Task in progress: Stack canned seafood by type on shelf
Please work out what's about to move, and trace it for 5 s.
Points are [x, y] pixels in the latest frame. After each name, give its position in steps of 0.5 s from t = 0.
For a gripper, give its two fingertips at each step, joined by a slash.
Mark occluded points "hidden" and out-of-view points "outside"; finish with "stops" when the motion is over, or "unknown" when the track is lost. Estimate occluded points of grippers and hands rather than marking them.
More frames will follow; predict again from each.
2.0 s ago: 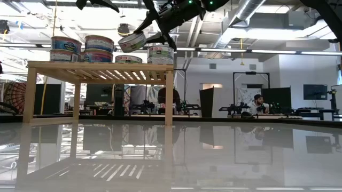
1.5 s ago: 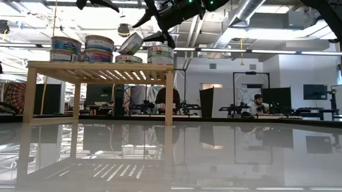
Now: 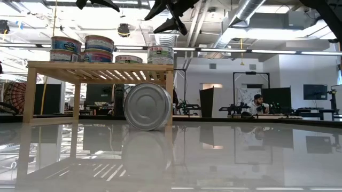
green and white seafood can: [148, 107] [142, 107] [137, 107] [132, 107] [133, 107] [133, 107] [122, 107] [133, 107] [137, 107] [129, 106] [120, 106]
robot's left gripper: [121, 10]/outside [121, 10]/outside [124, 7]/outside [122, 4]/outside outside [93, 16]/[95, 7] [77, 33]/[74, 24] [75, 36]/[74, 26] [76, 38]/[75, 29] stops
robot's right gripper: [146, 19]/[154, 32] [146, 18]/[154, 31] [148, 19]/[157, 32] [203, 29]/[209, 40] [250, 29]/[247, 50] [194, 55]/[201, 69] [144, 69]/[157, 79] [137, 79]/[150, 85] [135, 78]/[147, 86] [137, 77]/[147, 84] [133, 94]/[145, 100]

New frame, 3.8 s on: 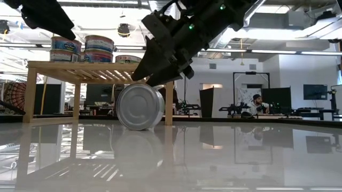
green and white seafood can: [140, 107] [132, 106] [124, 106] [119, 106] [119, 107] [119, 107] [119, 107] [120, 107] [119, 107] [120, 107] [136, 101]
robot's left gripper: [75, 36]/[74, 27] [76, 39]/[76, 31] [76, 39]/[76, 31] [76, 40]/[76, 31] [76, 40]/[76, 31] [81, 42]/[82, 34] [81, 42]/[83, 34] [81, 42]/[83, 35] [81, 42]/[82, 35] [77, 45]/[77, 39] [76, 46]/[75, 39]
robot's right gripper: [136, 77]/[148, 85] [131, 70]/[142, 80] [138, 85]/[149, 90] [131, 92]/[143, 98] [140, 79]/[151, 87] [138, 69]/[152, 82] [136, 67]/[155, 85] [126, 53]/[148, 78] [116, 51]/[142, 70] [102, 92]/[133, 99] [126, 95]/[138, 97]

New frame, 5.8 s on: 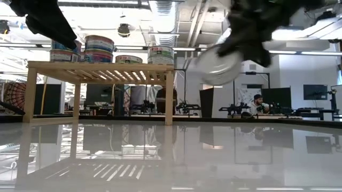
green and white seafood can: [219, 65] [230, 65] [237, 75] [234, 89] [232, 85] [212, 49] [170, 20] [153, 7] [151, 2] [153, 2] [146, 4]
robot's left gripper: [76, 46]/[76, 39] [76, 45]/[77, 38] [79, 48]/[83, 39] [79, 48]/[83, 39] [86, 50]/[93, 39] [130, 35]/[136, 17] [140, 23]/[145, 3] [139, 24]/[144, 5] [143, 16]/outside [144, 9]/outside [143, 12]/outside
robot's right gripper: [215, 56]/[220, 66] [243, 50]/[246, 63] [235, 72]/[240, 81] [237, 87]/[243, 95] [232, 79]/[238, 89] [221, 45]/[225, 58] [174, 7]/[177, 22] [157, 3]/[160, 19] outside/[158, 10] outside/[159, 10] outside/[161, 24]

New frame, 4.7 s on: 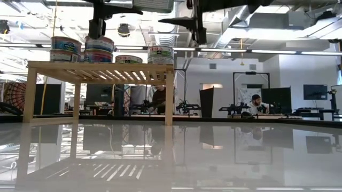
green and white seafood can: [153, 3] [141, 5] [136, 18] [132, 31] [127, 43] [128, 46] [127, 47] stops
robot's left gripper: [144, 9]/outside [135, 11]/outside [114, 21]/[117, 11] [126, 38]/[128, 29] [124, 45]/[126, 35] [123, 47]/[126, 38] [123, 48]/[126, 39] [125, 49]/[128, 39] [127, 50]/[130, 40] [124, 52]/[128, 42] [124, 54]/[129, 39]
robot's right gripper: outside/[160, 21] [164, 0]/[170, 38] [207, 43]/[222, 58] [213, 48]/[226, 60] [220, 54]/[231, 63] [220, 54]/[230, 63] [222, 55]/[232, 64] [222, 55]/[232, 64] [224, 52]/[233, 62] stops

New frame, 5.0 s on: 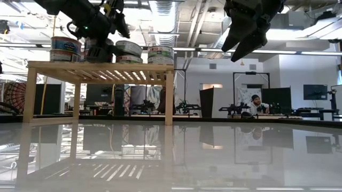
robot's left gripper: [124, 54]/[129, 39] [129, 50]/[133, 34] [133, 47]/[137, 31] [129, 48]/[133, 32] [129, 47]/[133, 31] [130, 45]/[134, 29] [128, 49]/[134, 33] [127, 45]/[132, 29] [127, 47]/[132, 31] [129, 41]/[136, 23] [131, 25]/[126, 6]
robot's right gripper: [223, 51]/[232, 61] [224, 51]/[233, 62] [224, 50]/[233, 61] [226, 49]/[235, 61] [226, 45]/[235, 59] [226, 40]/[235, 57] [226, 40]/[235, 57] [226, 37]/[235, 55] [224, 35]/[233, 54] [223, 34]/[231, 53] [238, 53]/[231, 57]

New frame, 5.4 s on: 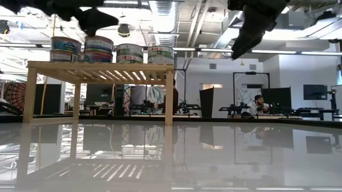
robot's left gripper: [120, 20]/[108, 2] [93, 35]/[78, 23] [90, 35]/[78, 26] [90, 53]/[77, 43] [89, 57]/[75, 47] stops
robot's right gripper: [234, 51]/[233, 59] [221, 40]/[225, 53] [218, 37]/[222, 51] [218, 37]/[222, 51] [218, 37]/[222, 51] [218, 37]/[222, 51] [218, 37]/[222, 51] [218, 37]/[223, 51] [220, 57]/[223, 68] [233, 60]/[233, 74] [258, 40]/[250, 58]

